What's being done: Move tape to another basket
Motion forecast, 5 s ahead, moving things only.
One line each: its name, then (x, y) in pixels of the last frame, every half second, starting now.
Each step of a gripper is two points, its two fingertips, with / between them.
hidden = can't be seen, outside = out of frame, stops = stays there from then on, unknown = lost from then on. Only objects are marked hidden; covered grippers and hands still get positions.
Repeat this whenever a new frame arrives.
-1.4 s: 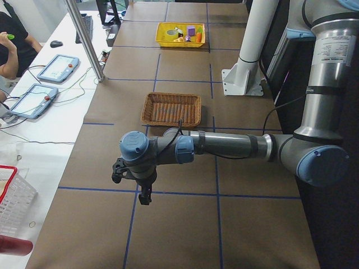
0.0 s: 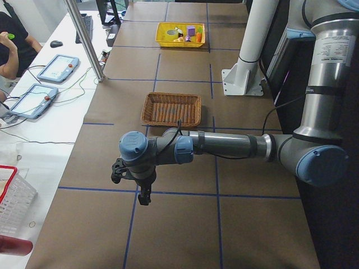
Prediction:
yellow tape roll: (171, 35) (171, 35) (171, 35) (171, 35) (171, 35) (171, 35) (171, 35) (171, 35) (171, 35) (170, 35) (167, 29)
robot's right gripper: (178, 1)/outside (176, 0)/outside outside (165, 10)/(167, 6) (166, 22)/(166, 18) (167, 31)/(166, 26) (169, 35)/(168, 30) (170, 36)/(169, 31) (170, 36)/(169, 31) (170, 35)/(170, 33) (167, 29)/(167, 28)

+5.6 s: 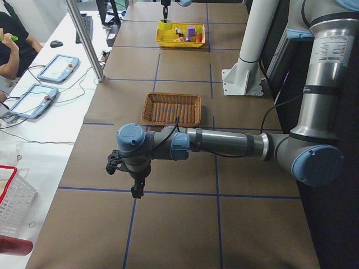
yellow tape roll: (165, 25) (166, 30) (166, 34) (169, 38) (179, 40) (190, 41) (199, 41) (202, 41) stops
robot's left gripper: (142, 195)/(147, 174) (133, 173)/(139, 155) (136, 143)/(139, 126) (149, 115)/(148, 99) (163, 94)/(160, 77) (173, 74)/(169, 58) (183, 57)/(178, 42) (191, 53)/(186, 38) (196, 50)/(190, 35) (199, 47)/(193, 33) (200, 46)/(194, 32)
robot's right gripper: (165, 25)/(165, 24) (162, 31)/(162, 31) (164, 37)/(165, 37) (169, 41)/(170, 42) (179, 45)/(180, 47) (195, 47)/(196, 49) (202, 47)/(203, 50) (201, 46)/(201, 48) (201, 46)/(201, 49) (202, 47)/(202, 50) (203, 49)/(203, 51)

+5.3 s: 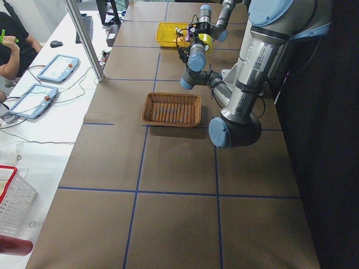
yellow tape roll: (203, 43) (203, 43) (203, 43) (201, 43) (196, 44) (190, 56) (184, 68) (181, 83) (178, 98) (175, 110) (175, 111)
robot's left gripper: (201, 45)/(195, 31) (202, 44)/(196, 30) (200, 38)/(198, 35) (199, 38)/(198, 35) (192, 39)/(191, 36) (186, 51)/(185, 48) (180, 64)/(179, 60) (176, 78)/(175, 75) (173, 97)/(173, 94) (175, 107)/(175, 104) (175, 109)/(174, 101)
robot's right gripper: (203, 49)/(203, 51) (203, 49)/(203, 51) (204, 47)/(204, 52) (204, 43)/(205, 53) (203, 42)/(204, 52) (192, 40)/(193, 49) (172, 35)/(175, 40) (161, 33)/(162, 33) (162, 26)/(162, 22) (165, 17)/(165, 12) (167, 12)/(166, 8)

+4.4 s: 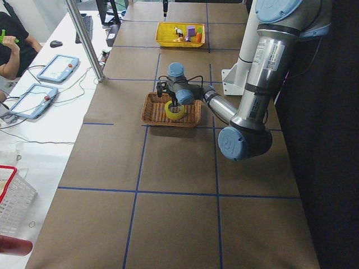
robot's left gripper: (175, 107)/(175, 104) (175, 109)/(174, 101) (171, 111)/(172, 100) (160, 121)/(162, 107) (145, 149)/(149, 134) (141, 187)/(147, 168) (144, 198)/(149, 178) stops
robot's right gripper: (165, 18)/(164, 13) (167, 13)/(166, 8) (171, 8)/(169, 4) (176, 6)/(174, 3) (176, 5)/(175, 2) (177, 5)/(176, 2) (178, 6)/(178, 3) (178, 6)/(178, 3) (175, 3)/outside stops

